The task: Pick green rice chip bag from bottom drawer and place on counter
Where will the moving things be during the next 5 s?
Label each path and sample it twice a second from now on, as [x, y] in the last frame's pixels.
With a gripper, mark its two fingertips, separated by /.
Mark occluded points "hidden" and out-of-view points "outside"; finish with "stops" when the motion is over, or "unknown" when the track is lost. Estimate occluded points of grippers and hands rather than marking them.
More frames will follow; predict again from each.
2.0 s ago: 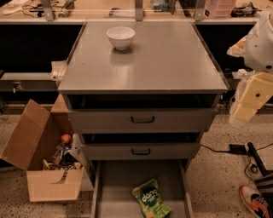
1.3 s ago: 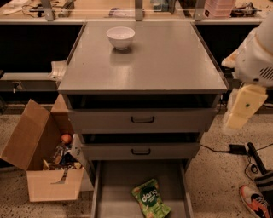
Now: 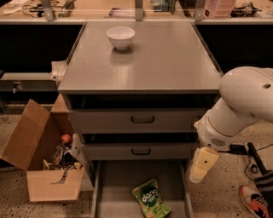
robot gripper with cream fingers: [195, 181]/[195, 125] [185, 186]/[189, 134] [175, 191]/[182, 143] [166, 198]/[177, 153] [164, 202]/[175, 159] [164, 203]/[174, 163] [163, 206]/[171, 168] [160, 206]/[169, 172] [156, 207]/[165, 176] [154, 207]/[164, 177] [150, 209]/[160, 179]

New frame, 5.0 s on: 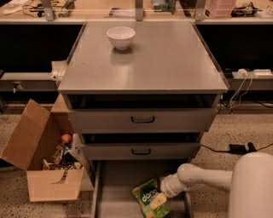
green rice chip bag: [151, 200] [151, 200] [151, 200] [151, 200] [151, 200] [150, 200] [147, 201] [148, 196] [148, 188] [147, 190] [146, 191]
robot gripper with cream fingers: [150, 209]/[160, 179] [148, 210]/[158, 181] [147, 209]/[156, 183] [146, 207]/[155, 185] [145, 204]/[152, 189] [145, 201]/[150, 193] [144, 198]/[147, 194] [145, 192]/[147, 188] [146, 184]/[147, 181] [145, 186]/[146, 183] [144, 186]/[145, 183]

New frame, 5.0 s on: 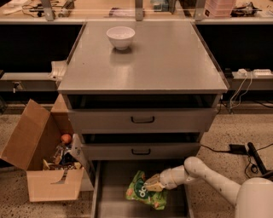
green rice chip bag: [146, 191] [144, 186] [141, 181] [139, 173] [136, 158] [136, 153] [138, 136] [141, 109] [144, 96] [149, 85] [159, 61]
robot gripper with cream fingers: [144, 186]/[145, 183] [142, 181]/[143, 178] [140, 176]/[140, 173] [138, 168]/[138, 164] [136, 154]/[136, 149] [135, 149]/[135, 144] [136, 133]/[137, 127] [139, 105]/[140, 99] [143, 92]/[144, 86] [148, 81]/[149, 75] [159, 57]/[160, 51]

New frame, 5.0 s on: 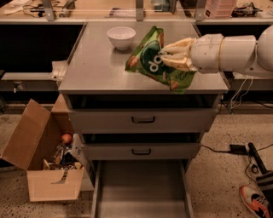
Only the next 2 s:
green rice chip bag: [159, 61] [163, 55] [166, 49] [166, 50] [163, 57]
robot gripper with cream fingers: [159, 57]/[160, 51] [161, 49]/[163, 44] [164, 42]/[165, 38] [163, 43]/[166, 37] [161, 46]/[167, 34]

